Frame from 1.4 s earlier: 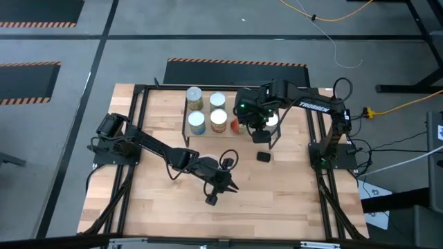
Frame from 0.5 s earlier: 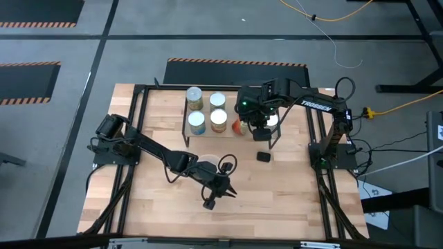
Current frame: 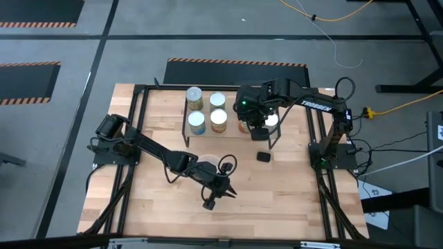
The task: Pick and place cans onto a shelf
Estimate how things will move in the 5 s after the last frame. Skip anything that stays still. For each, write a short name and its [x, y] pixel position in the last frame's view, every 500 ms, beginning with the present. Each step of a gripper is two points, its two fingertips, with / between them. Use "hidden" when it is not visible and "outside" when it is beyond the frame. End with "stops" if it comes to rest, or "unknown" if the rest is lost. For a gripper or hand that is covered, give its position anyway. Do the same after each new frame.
robot's left gripper: [237, 195]/[236, 197] [238, 194]/[237, 196] [221, 165]/[220, 167] [188, 150]/[188, 152] [175, 147]/[175, 150] [168, 144]/[168, 146] [172, 142]/[172, 144] [175, 142]/[175, 144] [175, 135]/[176, 137] [176, 136]/[176, 138] [176, 140]/[176, 143]
robot's right gripper: [250, 124]/[250, 122] [248, 123]/[247, 122] [258, 115]/[258, 114] [301, 116]/[301, 115] [293, 131]/[292, 130] [294, 141]/[294, 140] [289, 149]/[289, 148] [282, 153]/[282, 152] [279, 156]/[279, 155] [277, 159]/[277, 158] [275, 157]/[275, 156]

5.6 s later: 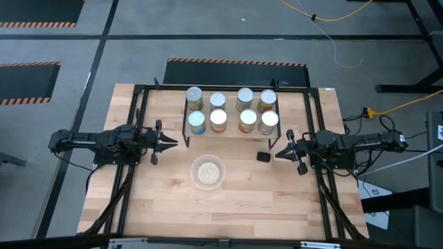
robot's left gripper: [178, 143]/[178, 144] [178, 143]/[178, 145] [178, 142]/[177, 144] [178, 140]/[178, 142] [177, 140]/[176, 142] [175, 139]/[175, 141] [175, 139]/[175, 141] [174, 126]/[175, 128] stops
robot's right gripper: [275, 157]/[275, 156] [275, 156]/[275, 155] [275, 156]/[275, 155] [275, 156]/[275, 155] [276, 156]/[276, 154] [280, 153]/[280, 152] [280, 153]/[280, 152] [280, 153]/[280, 152] [280, 152]/[279, 151] [278, 145]/[278, 144] [278, 146]/[278, 145]

